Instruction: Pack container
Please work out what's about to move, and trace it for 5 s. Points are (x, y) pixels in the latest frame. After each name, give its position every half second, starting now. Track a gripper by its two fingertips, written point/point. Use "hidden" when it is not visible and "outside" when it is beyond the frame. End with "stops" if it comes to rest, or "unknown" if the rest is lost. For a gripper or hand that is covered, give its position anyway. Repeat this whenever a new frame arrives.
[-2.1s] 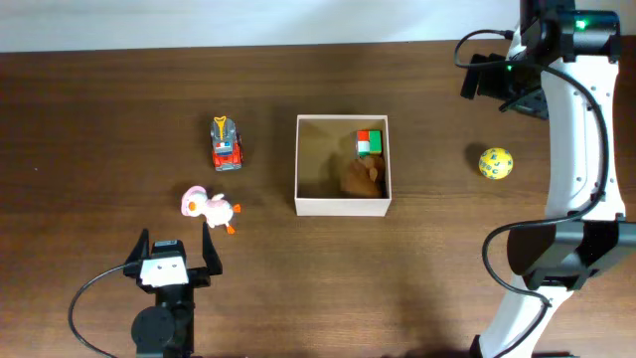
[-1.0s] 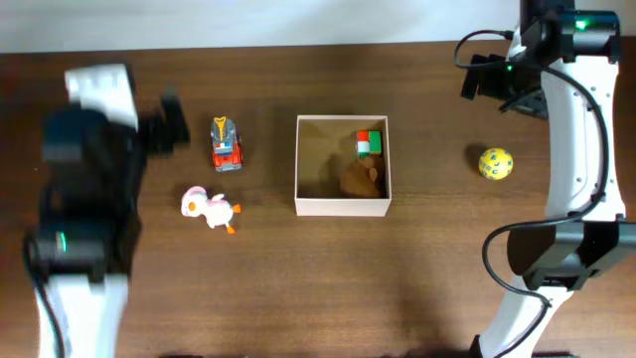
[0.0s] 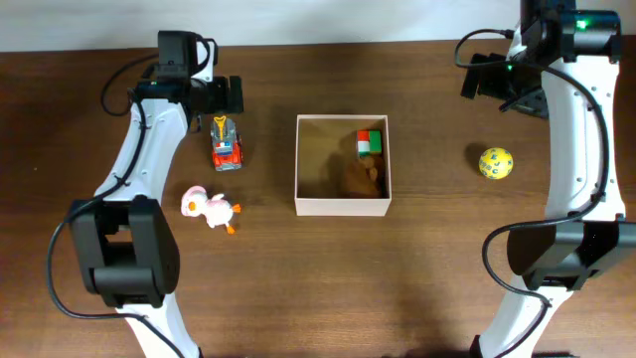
red and grey toy truck: (226, 143) (226, 143) (226, 143) (226, 143) (226, 143) (226, 143) (226, 133) (227, 111) (229, 87) (280, 101) (314, 130)
robot's left gripper: (196, 95)/(240, 94) (204, 121)/(244, 118) (207, 138)/(240, 132) (202, 139)/(242, 131) (204, 136)/(245, 131) (209, 147)/(246, 142) (214, 142)/(240, 139) (211, 125)/(238, 122) (218, 82)/(246, 79) (280, 98)/(309, 100) (310, 121)/(339, 125)

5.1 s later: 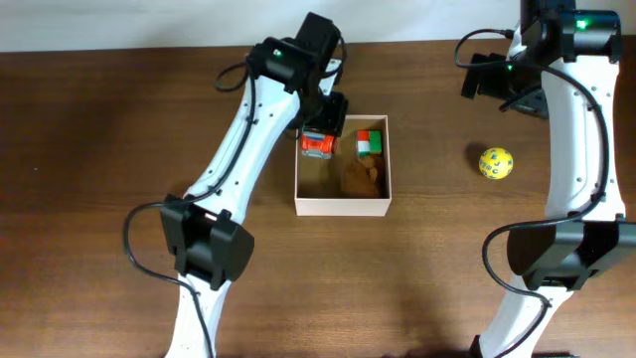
red and grey toy truck: (321, 135) (319, 149) (318, 148) (318, 147) (317, 146) (317, 145) (324, 152) stops
robot's left gripper: (311, 125)/(340, 129) (312, 144)/(340, 147) (309, 143)/(336, 146) (307, 141)/(335, 144) (307, 140)/(335, 143) (307, 139)/(336, 142) (306, 139)/(338, 142) (316, 105)/(341, 107) (334, 112)/(343, 113) (357, 140)/(365, 143) (351, 149)/(358, 153)

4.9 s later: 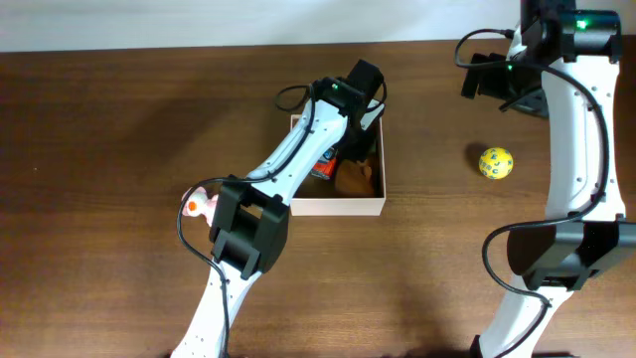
red and grey toy truck: (324, 152) (318, 151) (312, 150) stops
robot's left gripper: (352, 151)/(359, 154) (338, 145)/(345, 149) (327, 146)/(334, 149) (326, 133)/(333, 134) (306, 87)/(337, 96) (192, 70)/(247, 77) (162, 62)/(222, 62) (106, 69)/(178, 69) (157, 97)/(212, 101) (152, 121)/(203, 122) (161, 123)/(211, 122)

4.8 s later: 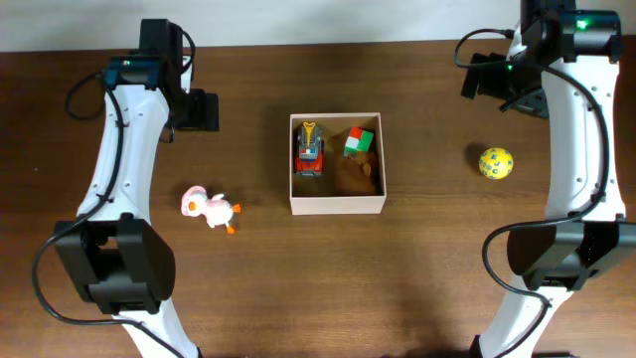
robot's left gripper: (160, 123)/(210, 122) (161, 124)/(211, 123) (169, 152)/(218, 151) (187, 189)/(231, 183) (199, 209)/(223, 193) (190, 197)/(221, 175) (185, 193)/(215, 168) (200, 214)/(225, 184) (207, 228)/(230, 195) (215, 215)/(229, 195) (225, 201)/(225, 201)

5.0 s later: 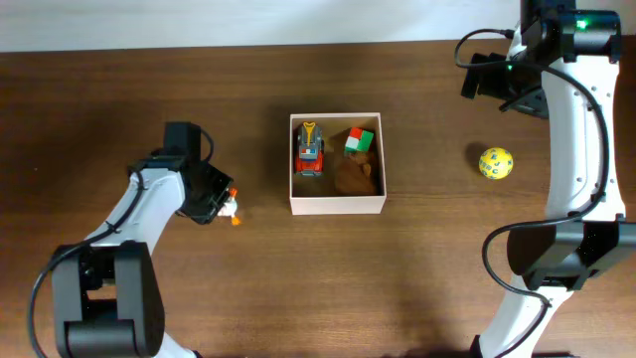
red and grey toy truck: (309, 149) (309, 149) (309, 149) (309, 149) (309, 149) (309, 149) (307, 151) (298, 158) (294, 161) stops
white and pink toy duck: (218, 204) (227, 123) (282, 107) (307, 120) (319, 142) (318, 160) (316, 177) (307, 189) (302, 194) stops
open pale cardboard box: (338, 163) (338, 163) (338, 163) (338, 163) (338, 163) (338, 163) (335, 165) (325, 172) stops
small multicoloured puzzle cube: (359, 141) (359, 141) (359, 141) (359, 141) (359, 141) (359, 141) (357, 143) (349, 150) stops
brown plush animal: (355, 175) (355, 175) (355, 175) (355, 175) (355, 175) (355, 175) (353, 177) (345, 184) stops
robot's left gripper: (225, 201)/(225, 201) (225, 111)/(225, 111) (283, 116)/(283, 116) (303, 133)/(303, 133) (310, 150)/(310, 150) (310, 166)/(311, 167) (304, 187)/(304, 188) (289, 175)/(314, 203) (279, 77)/(320, 101) (151, 73)/(203, 66) (136, 76)/(189, 66)

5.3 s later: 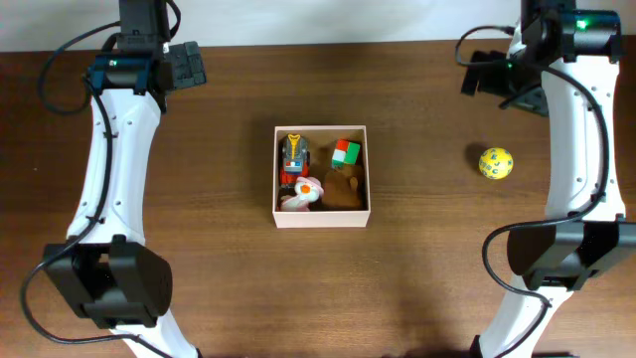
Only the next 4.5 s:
yellow ball with blue marks: (496, 163) (496, 163) (496, 163) (496, 163) (496, 163) (496, 163) (496, 163) (497, 163) (483, 136) (413, 116)
robot's right gripper: (466, 87)/(518, 101) (492, 89)/(545, 103) (496, 112)/(546, 122) (486, 123)/(533, 130) (481, 137)/(526, 143) (476, 159)/(519, 169) (472, 165)/(509, 174) (482, 167)/(499, 172) (483, 121)/(502, 124) (391, 106)/(409, 103)

